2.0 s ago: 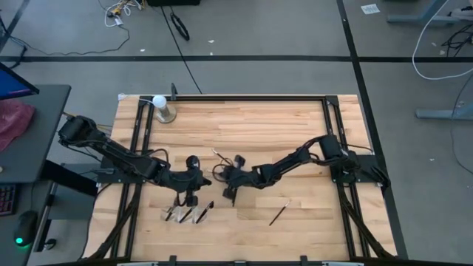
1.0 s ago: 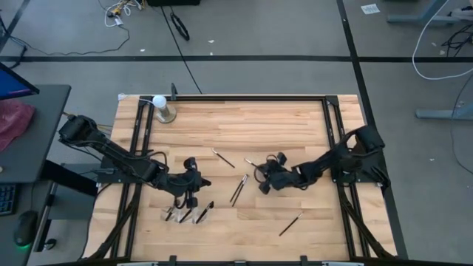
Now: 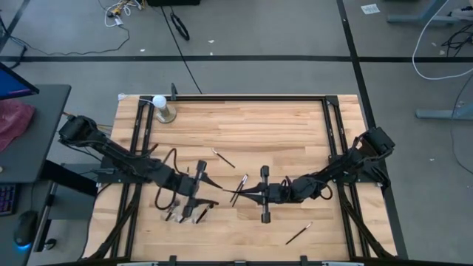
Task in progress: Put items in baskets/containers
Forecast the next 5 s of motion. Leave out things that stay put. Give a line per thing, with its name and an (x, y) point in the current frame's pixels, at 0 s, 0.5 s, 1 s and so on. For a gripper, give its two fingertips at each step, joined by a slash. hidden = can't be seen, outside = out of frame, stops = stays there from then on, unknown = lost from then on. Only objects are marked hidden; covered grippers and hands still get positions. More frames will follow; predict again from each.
thin black makeup brush: (239, 193) (237, 191) (237, 192) (221, 201) (188, 223) hidden hidden (188, 211) stops
black silver-tipped makeup brush: (299, 233) (303, 238) (305, 242) (307, 244) (307, 243) (307, 243) (307, 243) (307, 243) (307, 243) hidden hidden
robot's left gripper: (223, 189)/(219, 203) (230, 186)/(228, 199) (229, 191)/(229, 192) (220, 201)/(220, 202) (189, 222)/(188, 223) (183, 210)/(183, 211) (186, 208)/(186, 209) (194, 193)/(194, 200) (209, 176)/(209, 186) (226, 170)/(225, 178) (232, 172)/(231, 181)
robot's right gripper: (239, 193)/(239, 193) (238, 192)/(238, 191) (238, 192)/(238, 191) (239, 198)/(240, 191) (241, 204)/(241, 197) (241, 204)/(241, 197) (241, 204)/(241, 197) (241, 203)/(241, 196) (256, 206)/(258, 200) (287, 243)/(295, 239) (302, 255)/(310, 253)

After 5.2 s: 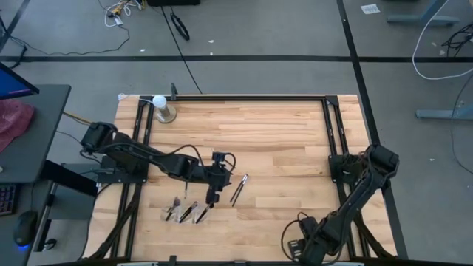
robot's right gripper: (307, 252)/(315, 251) (308, 249)/(319, 246) (305, 242)/(315, 239) (302, 236)/(312, 232) (301, 230)/(310, 225) (299, 225)/(308, 219) (297, 221)/(303, 213) (292, 216)/(298, 207) (288, 210)/(293, 201) (281, 204)/(287, 196) (286, 215)/(291, 206)

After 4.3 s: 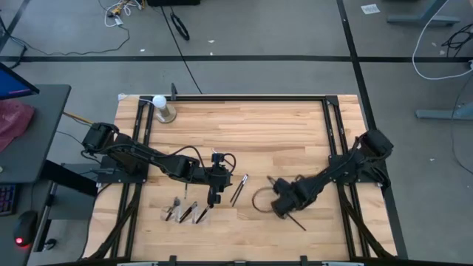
black silver-tipped makeup brush: (294, 219) (294, 217) (294, 215) (293, 214) (293, 214) (292, 213) (282, 212) (269, 212) (256, 212) (252, 213) (249, 214)
robot's left gripper: (233, 175)/(232, 184) (232, 178)/(231, 186) (233, 180)/(232, 188) (234, 180)/(234, 189) (234, 180)/(233, 189) (234, 182)/(233, 190) (238, 189)/(236, 198) (241, 196)/(237, 204) (250, 208)/(246, 218) (248, 214)/(244, 221) (245, 219)/(245, 219)
robot's right gripper: (283, 203)/(289, 194) (284, 213)/(290, 204) (288, 217)/(292, 209) (288, 213)/(290, 208) (288, 210)/(289, 206) (287, 205)/(287, 205) (278, 207)/(278, 207) (258, 217)/(258, 216) (251, 212)/(251, 211) (247, 212)/(247, 212) (247, 214)/(247, 213)

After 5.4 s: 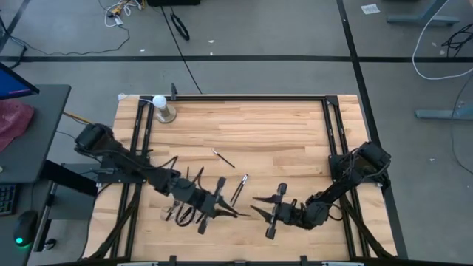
black silver-tipped makeup brush: (234, 213) (197, 215) hidden hidden (169, 209) stops
robot's left gripper: (238, 214)/(238, 215) (202, 216)/(202, 216) (171, 209)/(171, 210) (171, 206)/(171, 207) (172, 210)/(173, 211) (161, 203)/(165, 210) (175, 159)/(181, 167) (195, 148)/(201, 155) (197, 139)/(203, 144) (198, 147)/(203, 153) (198, 150)/(203, 156)
robot's right gripper: (251, 206)/(253, 199) (246, 192)/(251, 182) (237, 186)/(241, 177) (236, 179)/(240, 171) (236, 175)/(239, 167) (236, 177)/(239, 169) (243, 182)/(248, 174) (237, 184)/(239, 176) (223, 166)/(226, 158) (220, 158)/(223, 152) (226, 155)/(226, 155)

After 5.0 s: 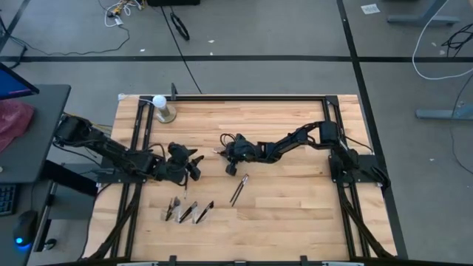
black white-tipped makeup brush: (225, 157) (243, 161) (243, 174) (239, 182) (238, 184) (229, 192) (205, 210) stops
robot's left gripper: (198, 150)/(203, 156) (202, 154)/(206, 160) (227, 170)/(227, 180) (240, 179)/(239, 191) (238, 183)/(239, 186) (233, 190)/(232, 190) (206, 213)/(206, 214) (201, 209)/(201, 210) (205, 207)/(205, 209) (205, 202)/(206, 210) (183, 169)/(187, 179)
robot's right gripper: (226, 155)/(226, 155) (242, 157)/(242, 156) (242, 177)/(242, 176) (240, 182)/(240, 181) (241, 182)/(240, 182) (249, 186)/(246, 178) (254, 187)/(251, 177) stops

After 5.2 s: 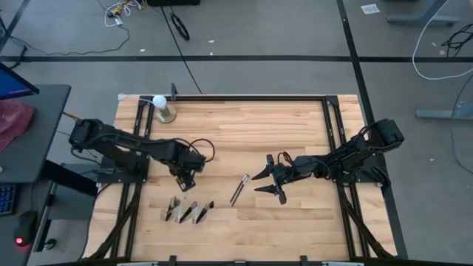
thin black makeup brush: (188, 212) (188, 212) (188, 212) (188, 212) (188, 212) (188, 213) (187, 215) (186, 221) (186, 226) stops
black silver-tipped makeup brush: (170, 209) (170, 209) (170, 209) (170, 209) (170, 209) (170, 210) (168, 214) (167, 222) (167, 228) stops
black white-tipped makeup brush: (203, 213) (203, 213) (203, 213) (203, 213) (203, 213) (203, 213) (202, 215) (201, 219) (201, 221) stops
slim black makeup brush: (187, 183) (184, 182) (192, 179) (204, 179) (196, 193) (190, 204) (190, 205) (192, 206) (196, 206) (196, 203) (198, 199)
clear plastic organizer: (184, 215) (184, 215) (184, 215) (184, 215) (184, 215) (184, 215) (184, 218) (183, 224) (182, 229) stops
large fluffy makeup brush: (173, 209) (173, 209) (173, 209) (173, 209) (173, 209) (173, 210) (171, 214) (170, 221) (170, 227) stops
thick black makeup brush: (188, 213) (188, 213) (188, 213) (188, 213) (188, 213) (187, 213) (186, 216) (186, 222) (185, 227) stops
dark-bristled makeup brush: (205, 212) (205, 212) (205, 212) (205, 212) (205, 212) (205, 212) (205, 214) (203, 217) (203, 220) stops
robot's left gripper: (180, 171)/(184, 179) (184, 169)/(189, 174) (191, 170)/(192, 170) (223, 166)/(223, 166) (235, 163)/(236, 163) (213, 168)/(213, 168) (198, 188)/(197, 192) (200, 193)/(197, 203) (202, 196)/(200, 206) (203, 195)/(200, 205) (205, 194)/(204, 198)

